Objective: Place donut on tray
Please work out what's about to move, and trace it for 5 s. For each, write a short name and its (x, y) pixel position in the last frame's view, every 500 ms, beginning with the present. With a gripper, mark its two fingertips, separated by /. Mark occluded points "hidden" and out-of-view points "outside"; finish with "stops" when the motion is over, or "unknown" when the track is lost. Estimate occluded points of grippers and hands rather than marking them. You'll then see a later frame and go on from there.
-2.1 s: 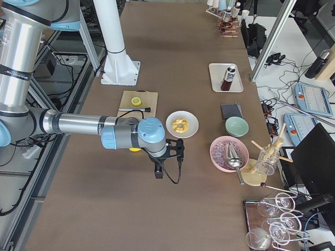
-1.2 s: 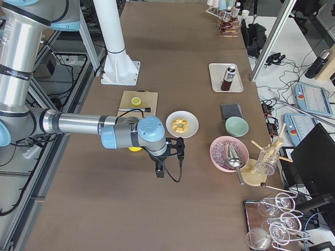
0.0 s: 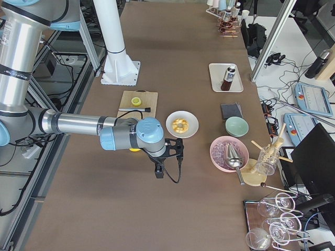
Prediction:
white round plate: (182, 124) (182, 124) (182, 124) (182, 124) (182, 124) (182, 124) (182, 124) (184, 124) (188, 102) (190, 81) (190, 68)
yellow glazed donut: (180, 125) (180, 125) (180, 125) (180, 125) hidden hidden hidden hidden hidden hidden (188, 70)
robot's left gripper: outside outside outside outside outside outside outside outside outside (184, 5)/(183, 7) (185, 26)/(186, 28)
robot's right gripper: (162, 155)/(162, 174) (162, 155)/(162, 174) (168, 147)/(167, 165) (178, 131)/(177, 146) (185, 124)/(184, 138) (184, 129)/(183, 141) (183, 135)/(182, 143) (185, 135)/(184, 136) (189, 114)/(189, 115) (185, 94)/(185, 95) (184, 78)/(183, 78)

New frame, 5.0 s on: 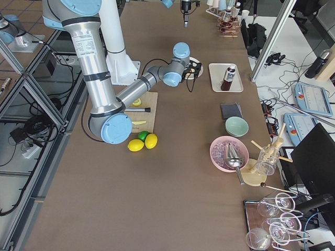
white round plate: (190, 68) (187, 67) (184, 65) (182, 63) (180, 60) (180, 58) (180, 58) (180, 58) (189, 59) (197, 61) (209, 64)
yellow glazed donut: (188, 70) (185, 68) (182, 66) (179, 64) (178, 61) (177, 60) (177, 59) (178, 59) (187, 61) (197, 63) (208, 67)
robot's left gripper: (185, 24)/(186, 26) (179, 40)/(181, 42) (176, 46)/(179, 49) (176, 47)/(178, 50) (176, 48)/(178, 51) (175, 49)/(177, 51) (175, 50)/(176, 51) (176, 51)/(177, 51) (178, 51)/(179, 51) (195, 54)/(195, 54) (213, 60)/(213, 60)
robot's right gripper: (184, 79)/(184, 80) (181, 72)/(181, 73) (178, 73)/(178, 73) (176, 72)/(175, 72) (173, 68)/(173, 69) (173, 66)/(173, 67) (173, 66)/(173, 66) (172, 66)/(172, 66) (174, 59)/(172, 65) (177, 58)/(173, 69) (177, 66)/(172, 77)

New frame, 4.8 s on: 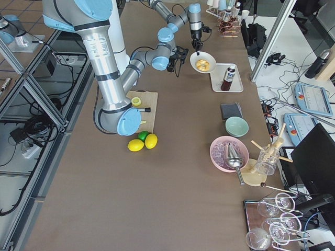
white round plate: (203, 62) (218, 67) (227, 71) stops
yellow glazed donut: (203, 65) (218, 70) (227, 73) stops
robot's left gripper: (207, 58)/(208, 58) (217, 64)/(218, 64) (218, 66)/(219, 66) (214, 64)/(220, 64) (204, 45)/(209, 47) (199, 24)/(199, 26) (193, 10)/(192, 12) outside/(188, 1) outside stops
robot's right gripper: (177, 64)/(172, 75) (177, 67)/(172, 79) (178, 68)/(172, 80) (179, 67)/(173, 79) (183, 73)/(178, 85) (186, 95)/(183, 108) (183, 126)/(184, 140) (180, 149)/(182, 165) (177, 161)/(180, 179) stops

